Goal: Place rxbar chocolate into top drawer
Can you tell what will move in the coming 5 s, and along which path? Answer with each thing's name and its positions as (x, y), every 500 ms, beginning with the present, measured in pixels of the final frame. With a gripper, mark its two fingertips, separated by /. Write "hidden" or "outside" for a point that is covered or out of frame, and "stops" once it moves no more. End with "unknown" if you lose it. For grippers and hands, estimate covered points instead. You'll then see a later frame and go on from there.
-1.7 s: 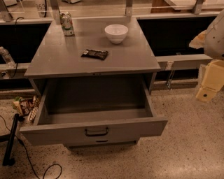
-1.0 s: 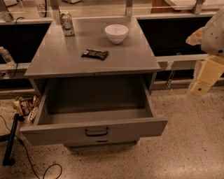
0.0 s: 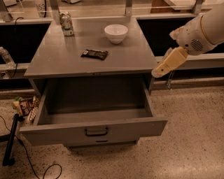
robot gripper: (153, 74)/(170, 35) (151, 74)/(166, 35) (142, 73)/(156, 35) (127, 66)/(145, 32) (116, 64)/(135, 32) (109, 63)/(129, 33) (104, 60)/(123, 32) (100, 58)/(117, 31) (97, 57)/(114, 32) (95, 58)/(111, 33) (93, 60)/(108, 36)

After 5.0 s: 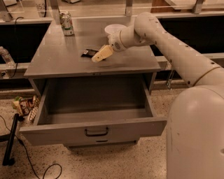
black rxbar chocolate bar: (95, 54) (95, 54) (95, 54) (95, 54) (98, 51) (101, 51) (108, 56) (113, 63) (109, 69) (107, 82) (108, 93)
robot gripper: (93, 60)/(108, 36) (92, 59)/(103, 40) (90, 57)/(98, 44) (89, 55)/(94, 47) (92, 51)/(97, 45) (95, 51)/(100, 44) (102, 56)/(106, 49) (107, 63)/(111, 56) (104, 70)/(107, 62) (101, 84)/(105, 76) (101, 95)/(105, 87)

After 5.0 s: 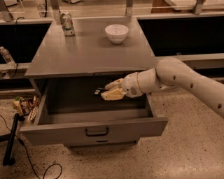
black rxbar chocolate bar: (108, 93) (107, 97) (106, 100) (105, 103) (104, 106) (102, 108) (102, 112) (102, 116) stops
robot gripper: (101, 95)/(105, 87) (101, 98)/(104, 91) (100, 102)/(103, 94) (99, 105)/(102, 97) (98, 108)/(100, 99) (96, 110)/(99, 102) (95, 115)/(99, 99) (95, 120)/(102, 94) (95, 118)/(103, 92) (95, 112)/(101, 94) (99, 99)/(101, 91)

